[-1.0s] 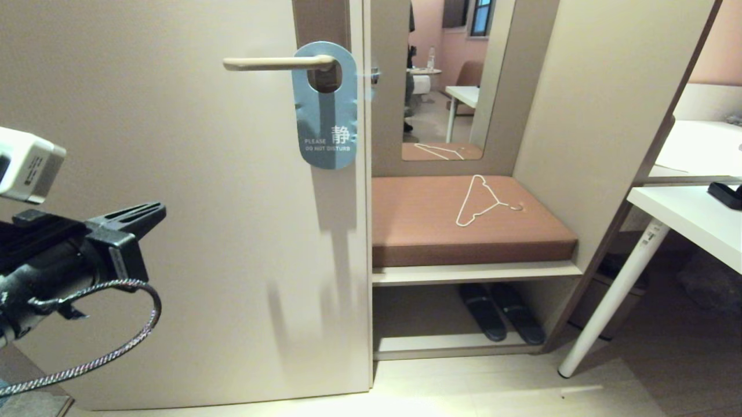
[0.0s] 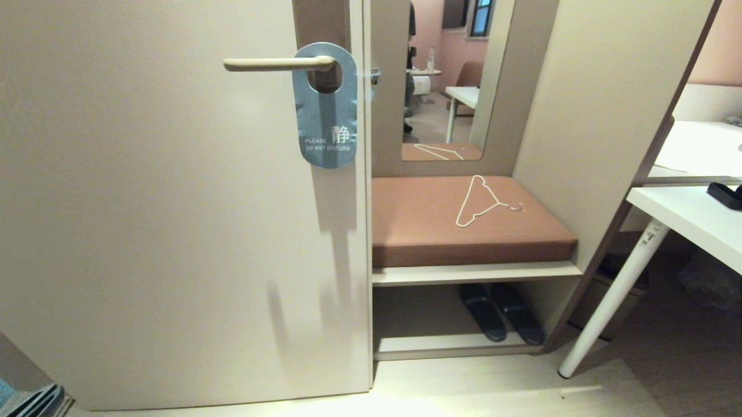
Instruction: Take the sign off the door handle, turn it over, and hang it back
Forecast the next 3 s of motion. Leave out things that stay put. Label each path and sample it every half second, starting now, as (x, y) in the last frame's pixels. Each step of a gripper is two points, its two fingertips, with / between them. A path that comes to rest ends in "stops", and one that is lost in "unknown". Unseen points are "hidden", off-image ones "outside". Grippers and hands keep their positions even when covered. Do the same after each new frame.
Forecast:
robot's left gripper: (52, 391)/(55, 392) outside outside outside stops

